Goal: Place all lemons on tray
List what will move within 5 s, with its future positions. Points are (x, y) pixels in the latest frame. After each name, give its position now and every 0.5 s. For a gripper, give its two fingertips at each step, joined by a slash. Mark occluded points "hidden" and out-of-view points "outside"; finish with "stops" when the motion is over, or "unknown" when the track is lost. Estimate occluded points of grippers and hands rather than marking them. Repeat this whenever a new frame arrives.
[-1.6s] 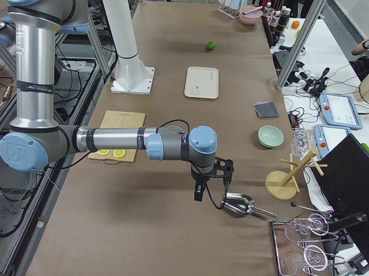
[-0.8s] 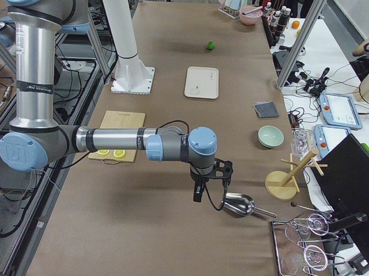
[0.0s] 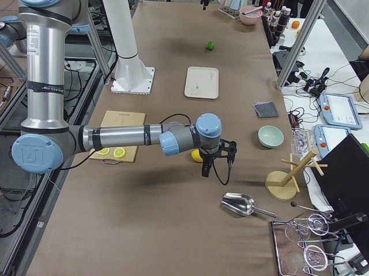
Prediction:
yellow lemon: (199, 155) (199, 155) (199, 155) (199, 155) (199, 155) (200, 155) (204, 147) (214, 120) (215, 99) (206, 83) (205, 85)
green lemon: (211, 45) (211, 45) (211, 45) (211, 45) (211, 45) (211, 45) (212, 44) (213, 41) (215, 38) (216, 35) (218, 31)
robot's left gripper: (201, 5)/(203, 11) (208, 19)/(211, 24) (209, 32)/(213, 38) (210, 39)/(214, 45) (209, 43)/(213, 48) (208, 45)/(212, 49) (210, 43)/(213, 47) (212, 40)/(216, 44) (213, 37)/(217, 41) (214, 34)/(218, 38) (217, 27)/(221, 30)
robot's right gripper: (210, 156)/(207, 174) (211, 141)/(208, 157) (207, 144)/(205, 159) (204, 147)/(202, 161) (201, 148)/(200, 163) (201, 149)/(199, 163) (205, 147)/(205, 157) (219, 121)/(219, 131) (216, 93)/(216, 101) (207, 81)/(206, 88) (204, 82)/(204, 91)

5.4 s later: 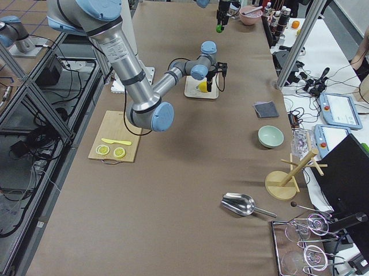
green lemon: (219, 28) (222, 40) (219, 51) (213, 62) (207, 72) stops
robot's left gripper: (218, 28)/(221, 31) (221, 39)/(224, 43) (218, 51)/(222, 56) (211, 64)/(214, 69) (206, 70)/(209, 75) (206, 67)/(210, 75) (211, 51)/(214, 57) (209, 31)/(210, 38) (206, 16)/(207, 22) (205, 7)/(206, 12) outside/(200, 4)
robot's right gripper: (210, 81)/(209, 92) (221, 90)/(220, 102) (218, 115)/(219, 128) (212, 134)/(214, 149) (212, 147)/(212, 165) (204, 161)/(203, 181) (200, 166)/(197, 186) stops

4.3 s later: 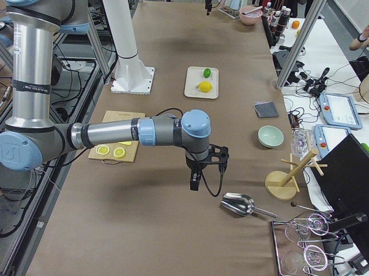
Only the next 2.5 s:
robot's left gripper: (205, 10)/(207, 15) (202, 1)/(203, 6) outside/(197, 0) outside stops

